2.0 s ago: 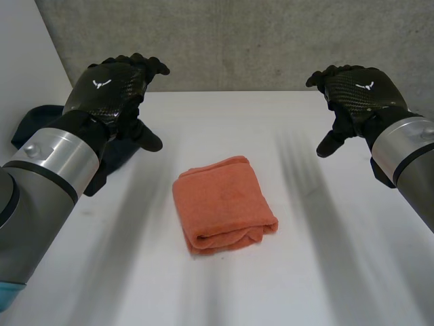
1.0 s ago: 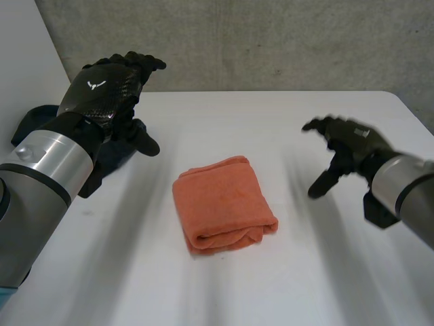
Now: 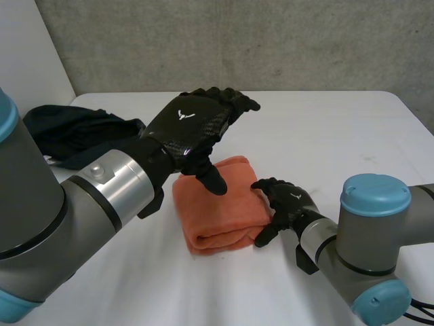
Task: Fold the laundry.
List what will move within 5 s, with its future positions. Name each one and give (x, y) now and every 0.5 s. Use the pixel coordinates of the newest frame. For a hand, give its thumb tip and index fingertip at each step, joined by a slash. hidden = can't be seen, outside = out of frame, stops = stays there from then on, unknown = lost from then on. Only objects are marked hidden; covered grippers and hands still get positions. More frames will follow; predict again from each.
folded orange towel: (223, 205) (223, 205) (241, 166) (358, 130) (388, 136) (405, 144) stops
left robot hand: (222, 191)/(257, 107) (223, 190)/(258, 110) (223, 189)/(257, 111) (219, 196)/(248, 124) (218, 197)/(246, 126) (200, 181)/(224, 109) (185, 170)/(205, 98) (178, 171)/(196, 99) (171, 171)/(187, 101) (167, 174)/(184, 104) (156, 144)/(167, 68)
right robot hand: (259, 243)/(253, 186) (247, 236)/(245, 189) (269, 166)/(269, 136) (385, 132)/(389, 106) (417, 154)/(416, 116) outside outside outside outside (394, 160)/(393, 130) (355, 96)/(349, 33)

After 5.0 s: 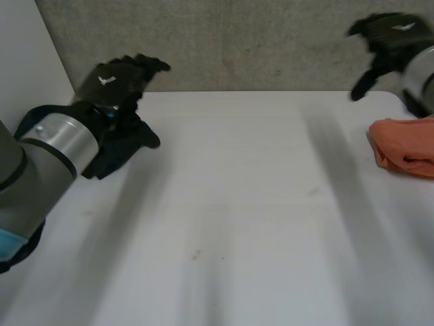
dark green shorts: (81, 139) (81, 139) (81, 139) (100, 136) (217, 213) (226, 212) (240, 197) (254, 181) (243, 138) (230, 148) (230, 212)
left robot hand: (156, 144)/(167, 68) (83, 136)/(92, 104) (100, 158)/(108, 138) (139, 141)/(149, 115) (218, 217)/(242, 148) (156, 186)/(172, 115) (164, 169)/(178, 115) (172, 153)/(184, 115) (157, 128)/(166, 101) (137, 144)/(144, 122) (134, 202)/(148, 154)
right robot hand: (355, 96)/(349, 33) (262, 231)/(232, 168) (280, 230)/(253, 169) (320, 183)/(301, 120) (325, 177)/(305, 112) (302, 188)/(278, 128) (298, 163)/(280, 117) (294, 139)/(281, 106) (306, 117)/(296, 89) (329, 132)/(318, 109) (352, 192)/(322, 147)

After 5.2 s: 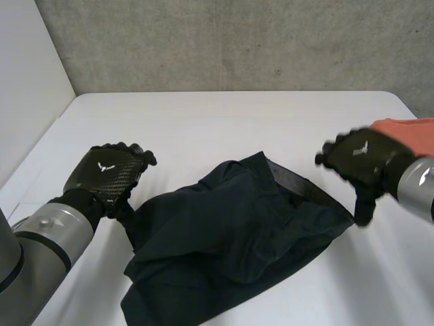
dark green shorts: (231, 239) (231, 239) (230, 238) (225, 231) (220, 226) (214, 223) (225, 215) (241, 177) (235, 69) (240, 122) (245, 176)
left robot hand: (136, 228)/(153, 162) (147, 222)/(160, 177) (154, 202)/(164, 178) (150, 157)/(160, 139) (140, 143)/(149, 125) (138, 133)/(146, 114) (142, 144)/(151, 123) (146, 163)/(156, 143) outside outside outside
right robot hand: (361, 221)/(318, 160) (305, 210)/(273, 160) (260, 182)/(240, 152) (278, 186)/(253, 147) (276, 227)/(258, 176) (263, 234)/(252, 196) (287, 183)/(275, 161) (328, 124)/(312, 109) outside outside outside

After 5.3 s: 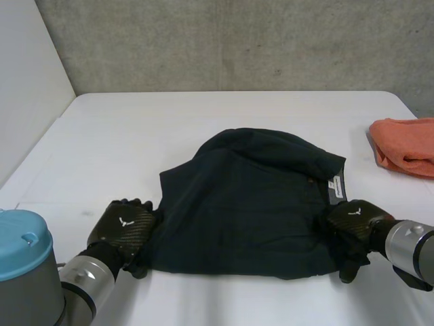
dark green shorts: (248, 209) (250, 202) (249, 183) (250, 124) (246, 135) (242, 146) (261, 214) (250, 228) (246, 224) (242, 221) (239, 224)
left robot hand: (140, 274)/(159, 216) (145, 273)/(164, 221) (140, 232)/(157, 196) (108, 101)/(118, 75) (129, 125)/(139, 102) (151, 148)/(161, 129) (148, 273)/(165, 241) (182, 198)/(205, 139) (179, 183)/(196, 139) (175, 168)/(187, 139) (182, 187)/(199, 149)
right robot hand: (346, 278)/(321, 221) (341, 236)/(327, 208) (352, 192)/(339, 166) (382, 100)/(365, 75) (352, 137)/(337, 111) (322, 173)/(308, 146) (356, 264)/(340, 239) (353, 261)/(332, 236) (351, 252)/(332, 225) (349, 242)/(332, 214) (342, 238)/(325, 207)

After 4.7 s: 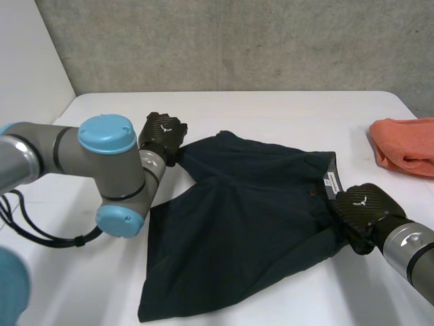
dark green shorts: (240, 219) (241, 220) (245, 209) (251, 186) (257, 164) (255, 162) (249, 173) (242, 184) (255, 194) (272, 195) (280, 178)
left robot hand: (174, 162)/(184, 139) (176, 217)/(195, 174) (163, 292)/(185, 234) (158, 209)/(177, 166) (153, 127)/(168, 97) (151, 125)/(166, 102) (152, 178)/(167, 155) (152, 231)/(169, 208) (173, 213)/(189, 189) (198, 176)/(211, 152) (209, 149)/(222, 118)
right robot hand: (348, 238)/(332, 209) (340, 227)/(324, 197) (332, 200)/(323, 171) (349, 161)/(337, 133) (366, 121)/(351, 95) (365, 130)/(348, 105) (351, 171)/(334, 148) (336, 212)/(320, 190) (344, 214)/(328, 192) (354, 196)/(341, 174) (357, 173)/(346, 142)

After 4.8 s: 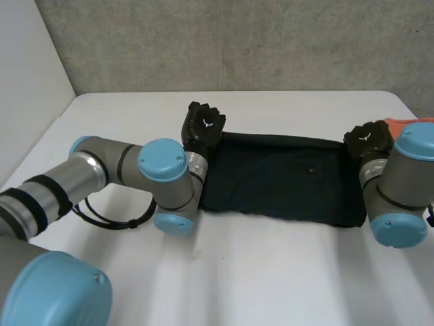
dark green shorts: (282, 177) (276, 180) (278, 182) (279, 186) (279, 191) (279, 192) (279, 192) (279, 192) (279, 192) (279, 191) (278, 185)
left robot hand: (212, 148)/(221, 129) (205, 149)/(222, 101) (194, 179)/(214, 122) (199, 182)/(218, 120) (214, 162)/(231, 95) (248, 179)/(267, 127) (242, 199)/(257, 153) (225, 186)/(244, 127) (202, 197)/(223, 116) (199, 198)/(223, 109) (198, 198)/(221, 109)
right robot hand: (356, 163)/(347, 141) (359, 188)/(345, 143) (362, 207)/(351, 169) (338, 198)/(320, 162) (297, 172)/(264, 129) (313, 179)/(297, 131) (315, 198)/(304, 149) (320, 192)/(306, 137) (298, 230)/(283, 175) (291, 234)/(282, 180) (294, 221)/(284, 183)

